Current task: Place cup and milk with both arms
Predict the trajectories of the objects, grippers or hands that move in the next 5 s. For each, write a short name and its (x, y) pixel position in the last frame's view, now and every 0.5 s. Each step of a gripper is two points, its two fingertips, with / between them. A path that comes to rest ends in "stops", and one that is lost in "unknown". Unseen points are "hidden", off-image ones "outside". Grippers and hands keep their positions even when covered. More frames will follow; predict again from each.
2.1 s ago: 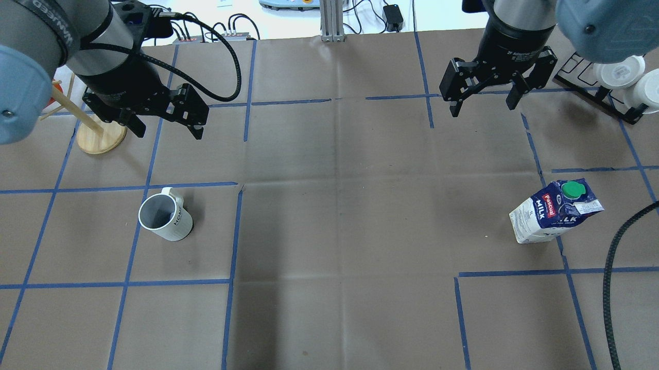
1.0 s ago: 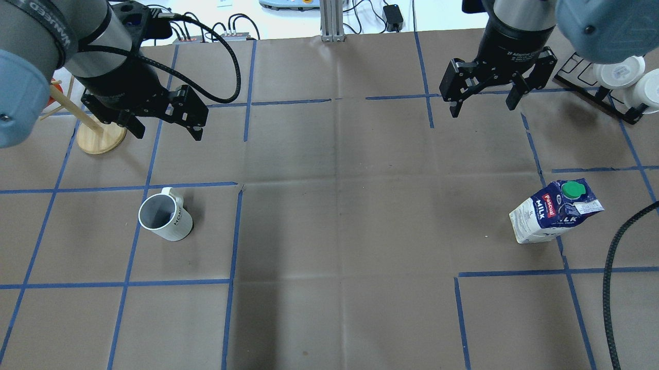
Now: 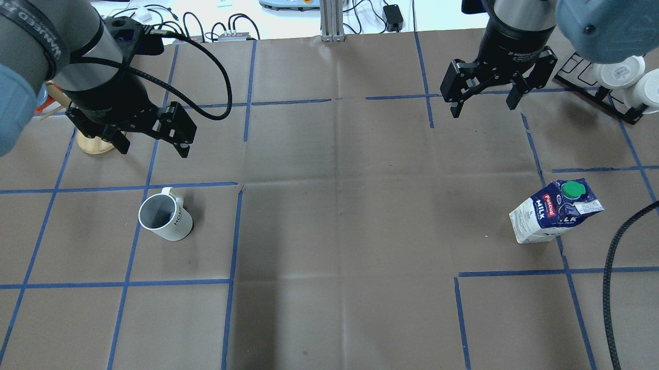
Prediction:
white mug: (166, 215) (166, 215) (166, 215) (166, 215) (166, 215) (166, 215) (166, 215) (168, 214) (172, 187) (195, 153) (252, 122)
robot's left gripper: (131, 150)/(186, 153) (116, 169)/(167, 173) (114, 195)/(156, 201) (117, 200)/(155, 206) (126, 202)/(162, 208) (132, 208)/(163, 212) (141, 211)/(160, 213) (151, 212)/(152, 212) (148, 183)/(149, 183) (185, 139)/(186, 139) (239, 114)/(240, 114)

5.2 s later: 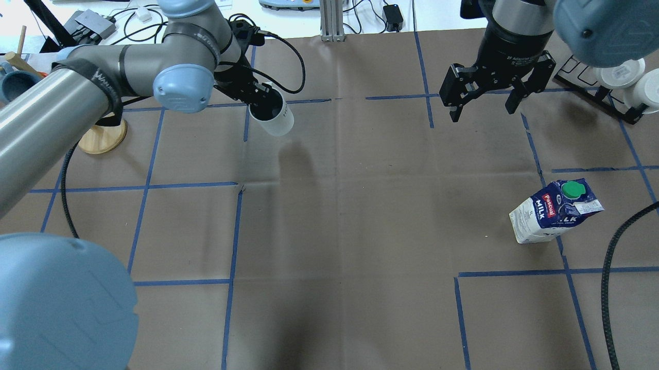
white mug: (272, 112) (307, 108) (328, 110) (326, 113) (322, 116) stops
robot's left gripper: (255, 108)/(257, 108) (299, 96)/(300, 96) (313, 105)/(315, 105) (312, 106)/(313, 107) (306, 110)/(307, 110) (302, 110)/(309, 112) (288, 99)/(313, 108) (254, 89)/(292, 101) (195, 116)/(244, 125) (145, 151)/(199, 157) (141, 160)/(194, 164)
robot's right gripper: (455, 118)/(507, 111) (456, 127)/(507, 120) (458, 126)/(509, 119) (492, 122)/(543, 114) (547, 134)/(598, 125) (575, 146)/(625, 137) (575, 154)/(625, 145) (558, 170)/(605, 162) (547, 190)/(591, 182) (540, 203)/(583, 196) (548, 207)/(580, 201)

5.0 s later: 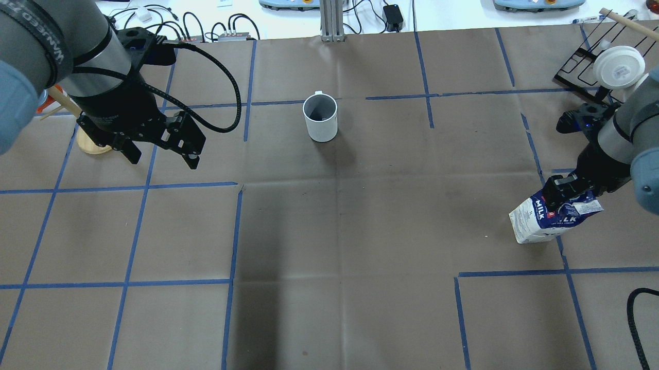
blue and white milk carton: (553, 212) (549, 213) (568, 181) (568, 132) (511, 89) (417, 61) (367, 74) (355, 90) (354, 98) stops
robot's left gripper: (141, 160)/(194, 164) (136, 156)/(190, 161) (127, 160)/(182, 165) (116, 164)/(171, 170) (113, 164)/(168, 170) (107, 163)/(164, 169) (100, 169)/(159, 176) (90, 170)/(150, 178) stops
robot's right gripper: (548, 207)/(580, 201) (555, 204)/(575, 200) (577, 165)/(601, 160) (588, 119)/(613, 115) (516, 69)/(540, 65) (410, 41)/(431, 39) (358, 60)/(376, 59) (348, 76)/(366, 75) (346, 82)/(365, 81) (341, 73)/(378, 70) (370, 55)/(413, 51)

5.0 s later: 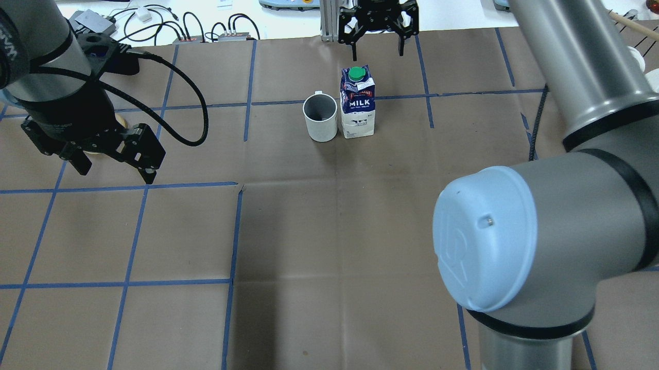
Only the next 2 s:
robot's left gripper: (91, 172)/(150, 180) (88, 180)/(148, 187) (94, 182)/(153, 189) (111, 187)/(168, 192) (110, 181)/(167, 185)
robot's right gripper: (374, 55)/(418, 50) (423, 44)/(472, 39) (453, 73)/(504, 70) (469, 115)/(526, 115) (464, 134)/(522, 137)

